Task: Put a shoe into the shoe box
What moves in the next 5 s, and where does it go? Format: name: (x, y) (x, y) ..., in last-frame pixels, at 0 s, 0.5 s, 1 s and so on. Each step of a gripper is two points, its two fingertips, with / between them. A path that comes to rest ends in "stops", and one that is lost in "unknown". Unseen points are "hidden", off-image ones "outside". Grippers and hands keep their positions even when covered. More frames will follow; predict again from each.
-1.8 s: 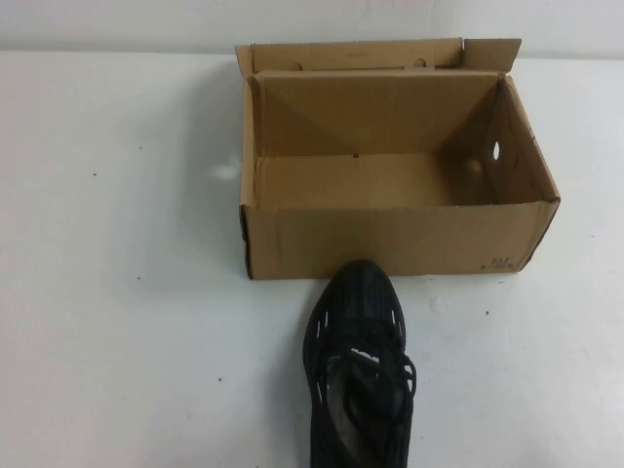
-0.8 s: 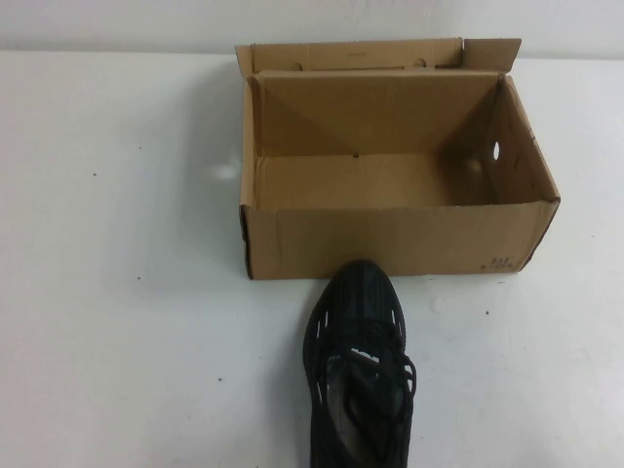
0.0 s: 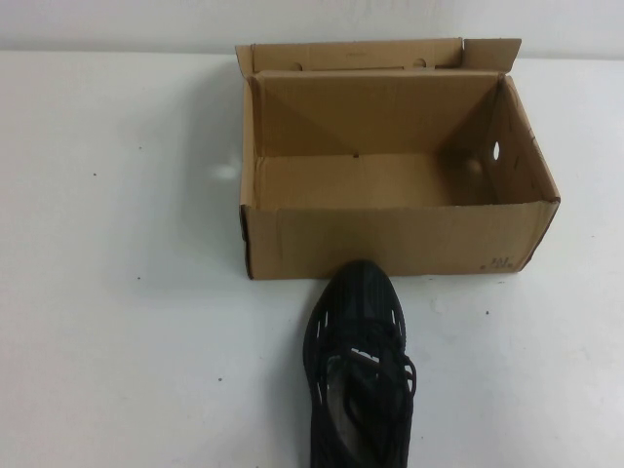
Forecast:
black sneaker: (359, 372) (359, 372) (359, 372) (359, 372) (359, 372) (359, 372) (359, 372) (355, 375) (302, 362) (248, 329) (214, 289)
robot's left gripper: outside outside outside outside outside outside outside outside (75, 444)/(80, 448) (10, 317)/(90, 393) (74, 269)/(141, 341)
robot's right gripper: outside outside outside outside (505, 281)/(507, 279) (379, 359)/(390, 327) (353, 380)/(365, 341) (354, 362)/(355, 358) (326, 336)/(327, 335) (292, 242)/(294, 241) (251, 217)/(253, 215)

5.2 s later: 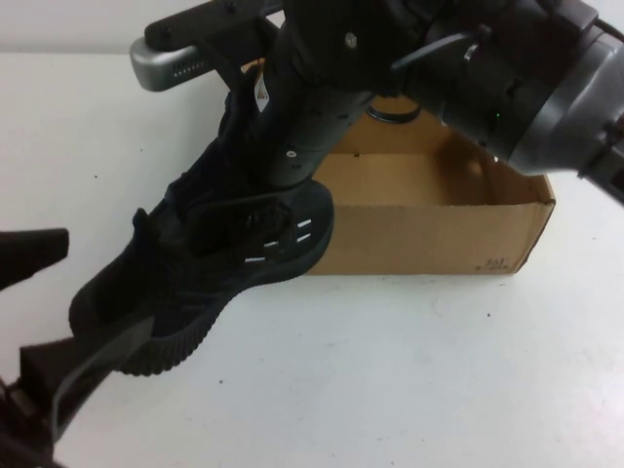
black sneaker: (200, 273) (201, 295) (201, 318) (206, 341) (202, 353) (178, 302) (192, 271) (214, 285) (223, 292) (222, 296) (240, 296)
robot's left gripper: (73, 247)/(142, 316) (124, 245)/(179, 300) (160, 282)/(166, 289) (178, 311)/(183, 318) (182, 338)/(186, 347) (145, 287)/(148, 297) (153, 219)/(157, 229) (197, 260)/(200, 270) (197, 257)/(199, 268) (197, 258)/(199, 269) (170, 217)/(188, 245)
robot's right gripper: (237, 203)/(239, 202) (222, 211)/(224, 210) (210, 220)/(213, 219) (136, 238)/(182, 209) (199, 152)/(220, 94) (283, 116)/(287, 65) (333, 221)/(329, 172) (326, 227)/(325, 180) (324, 276)/(328, 197) (296, 275)/(296, 260) (297, 272)/(298, 268)

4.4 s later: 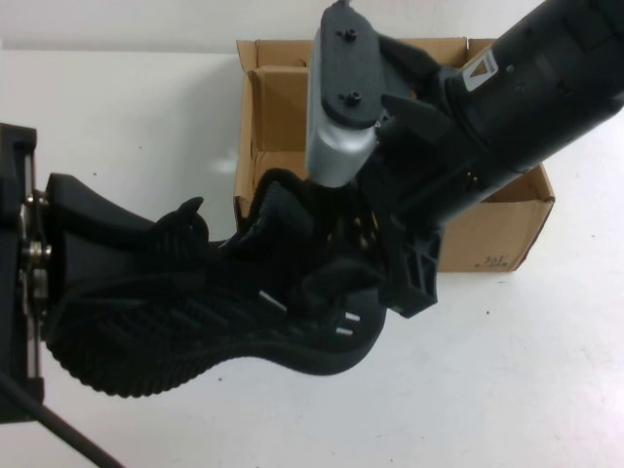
black sneaker: (218, 296) (236, 296) (261, 299) (320, 240) (356, 150) (369, 145) (377, 156) (374, 155) stops
robot's left gripper: (197, 257)/(199, 268) (191, 241)/(198, 259) (157, 212)/(191, 274) (123, 153)/(179, 224) (116, 212)/(163, 288) (129, 226)/(174, 291) (134, 231)/(179, 290) (131, 238)/(178, 291) (95, 231)/(100, 235) (66, 105)/(66, 105) outside
robot's right gripper: (296, 291)/(298, 244) (294, 271)/(294, 267) (314, 271)/(315, 267) (361, 254)/(362, 251) (392, 79)/(393, 77) (384, 144)/(385, 142) (390, 124)/(391, 122) (378, 130)/(390, 117) (381, 42)/(387, 37) outside outside

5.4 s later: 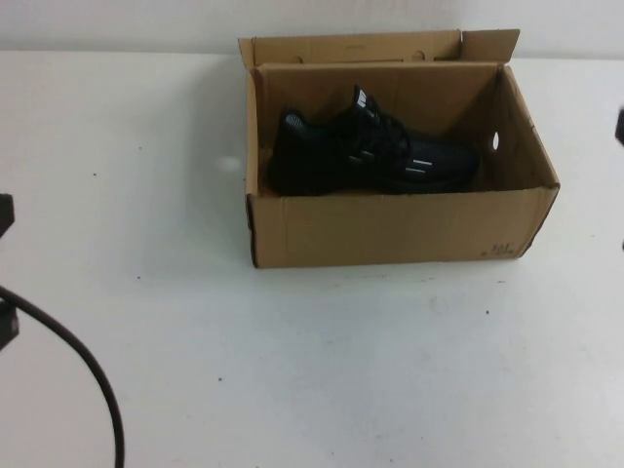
robot's left gripper: (4, 207)/(4, 207) (48, 241)/(48, 242) (57, 241)/(57, 242) (59, 243)/(59, 243) (32, 226)/(32, 226) outside outside stops
robot's right gripper: outside outside outside outside outside outside outside (615, 423)/(615, 423) (618, 423)/(618, 423) outside outside

